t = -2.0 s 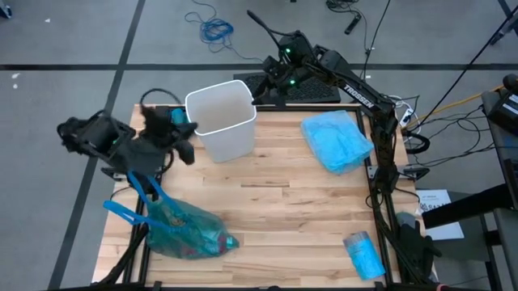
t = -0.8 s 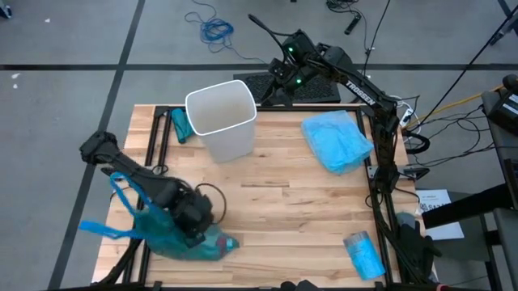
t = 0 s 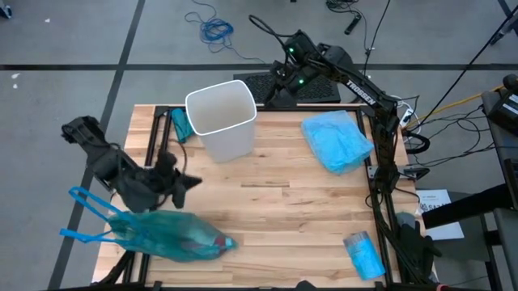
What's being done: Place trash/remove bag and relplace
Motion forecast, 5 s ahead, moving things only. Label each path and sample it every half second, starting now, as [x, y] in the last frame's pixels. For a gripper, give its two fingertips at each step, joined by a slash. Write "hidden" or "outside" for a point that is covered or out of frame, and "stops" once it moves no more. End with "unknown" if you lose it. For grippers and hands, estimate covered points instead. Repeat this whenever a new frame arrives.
robot's left gripper: [202, 183]/[202, 183] [229, 152]/[229, 152] [236, 131]/[236, 131] [234, 117]/[234, 117] [235, 115]/[235, 115] [239, 132]/[239, 132] [239, 140]/[239, 140] [244, 143]/[244, 143] [248, 146]/[248, 146] stops
robot's right gripper: [264, 109]/[264, 105] [270, 99]/[267, 95] [300, 119]/[296, 113] [328, 99]/[325, 89] [327, 119]/[323, 110] [314, 132]/[313, 125] [309, 128]/[310, 123] [312, 132]/[313, 127] [320, 133]/[325, 127] [328, 151]/[334, 147] [337, 145]/[344, 141]

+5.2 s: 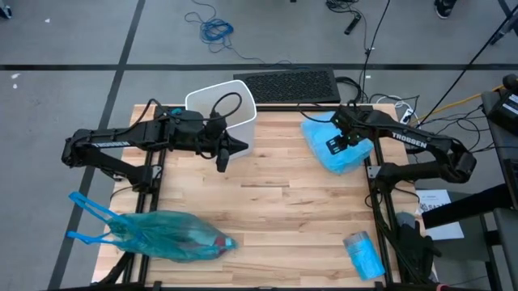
light blue trash bag: [336, 141] [336, 141] [334, 142] [333, 141] [333, 141] [323, 145] [295, 161] [290, 175] [290, 183] [281, 195] [297, 190]
robot's left gripper: [248, 146]/[248, 146] [248, 146]/[248, 146] [248, 146]/[248, 146] [248, 147]/[248, 147] [249, 148]/[249, 148] [250, 148]/[250, 148] [250, 148]/[250, 148] [256, 153]/[256, 153] [260, 156]/[260, 156] stops
robot's right gripper: [338, 144]/[345, 140] [341, 152]/[348, 149] [340, 151]/[341, 151] [340, 143]/[345, 141] [339, 152]/[350, 149] [329, 150]/[329, 150] [304, 148]/[304, 148] [308, 164]/[308, 164] [313, 173]/[313, 173] [316, 180]/[316, 180] [313, 184]/[313, 184]

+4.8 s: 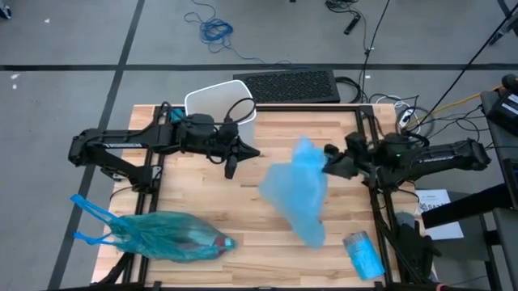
light blue trash bag: [299, 189] [295, 192] [282, 199] [271, 205] [272, 206] [272, 206] [272, 206] [276, 207] [280, 204] [275, 195] [238, 171]
robot's left gripper: [260, 154]/[260, 154] [262, 156]/[262, 156] [262, 156]/[262, 156] [258, 163]/[258, 163] [237, 202]/[237, 202] [240, 204]/[244, 208] [229, 194]/[236, 199] [233, 206]/[239, 209] [259, 212]/[260, 213] [245, 190]/[245, 190] [202, 158]/[202, 158]
robot's right gripper: [318, 170]/[318, 170] [325, 158]/[325, 158] [313, 184]/[313, 184] [297, 180]/[298, 179] [294, 180]/[296, 174] [294, 181]/[296, 176] [298, 189]/[298, 184] [298, 189]/[298, 184] [298, 189]/[298, 184] [311, 180]/[307, 175] [314, 180]/[310, 176]

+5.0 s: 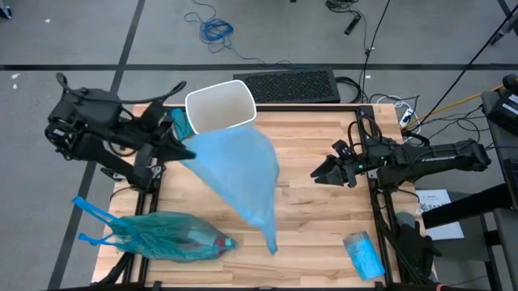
light blue trash bag: [238, 171] [246, 189] [274, 208] [279, 211] [285, 214] [291, 214] [296, 215] [300, 214] [304, 211] [308, 209] [308, 209]
robot's left gripper: [202, 158]/[202, 158] [269, 193]/[269, 193] [323, 215]/[323, 215] [329, 221]/[328, 223] [342, 214]/[337, 218] [334, 231]/[328, 233] [307, 222]/[306, 227] [265, 183]/[266, 189] [258, 177]/[257, 183] [251, 194]/[251, 199] [248, 200]/[250, 203]
robot's right gripper: [314, 180]/[310, 176] [316, 178]/[311, 174] [350, 162]/[336, 159] [347, 165]/[334, 161] [344, 167]/[332, 163] [340, 170]/[330, 166] [335, 177]/[326, 174] [312, 182]/[303, 178] [301, 193]/[306, 187] [310, 166]/[315, 163] [293, 182]/[298, 177]

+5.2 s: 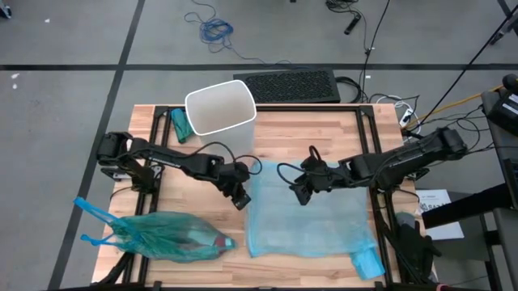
light blue trash bag: [308, 209] [308, 209] [312, 210] [315, 211] [316, 210] [314, 206] [313, 202] [302, 196] [293, 193] [288, 190] [288, 185]
robot's left gripper: [242, 198]/[245, 202] [243, 198]/[246, 202] [252, 203]/[256, 207] [260, 207]/[260, 207] [275, 188]/[275, 188] [270, 184]/[270, 184] [274, 174]/[274, 174] [278, 172]/[278, 172] [279, 170]/[279, 170] [255, 144]/[256, 147] [225, 120]/[229, 130]
robot's right gripper: [289, 186]/[294, 181] [289, 187]/[294, 182] [289, 187]/[294, 182] [289, 187]/[294, 182] [279, 191]/[281, 186] [286, 175]/[288, 170] [280, 176]/[282, 170] [274, 173]/[276, 168] [274, 175]/[274, 175] [279, 172]/[279, 172] [291, 162]/[291, 162]

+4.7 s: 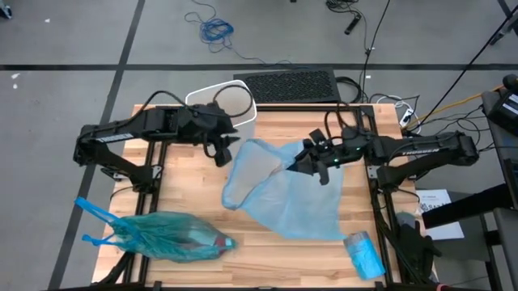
light blue trash bag: [287, 189] [288, 183] [286, 163] [314, 143] [333, 143] [339, 148] [339, 151] [335, 150] [335, 150] stops
white plastic bin: [222, 120] [222, 120] [223, 120] [243, 137] [266, 172] [281, 178] [279, 172] [255, 158] [258, 160] [268, 166] [269, 165]
robot's left gripper: [239, 132]/[241, 138] [226, 123]/[230, 133] [228, 132]/[228, 135] [247, 147]/[247, 147] [260, 180]/[260, 180] [275, 199]/[275, 199] [256, 190]/[256, 190] [240, 166]/[240, 166] [254, 183]/[254, 183] [264, 184]/[263, 191] [266, 177]/[265, 185]
robot's right gripper: [284, 167]/[284, 167] [293, 161]/[293, 161] [313, 145]/[313, 145] [357, 121]/[357, 121] [368, 108]/[368, 108] [373, 111]/[373, 111] [395, 111]/[395, 111] [395, 112]/[395, 112] [395, 112]/[395, 112] [398, 111]/[398, 111] [407, 106]/[407, 106]

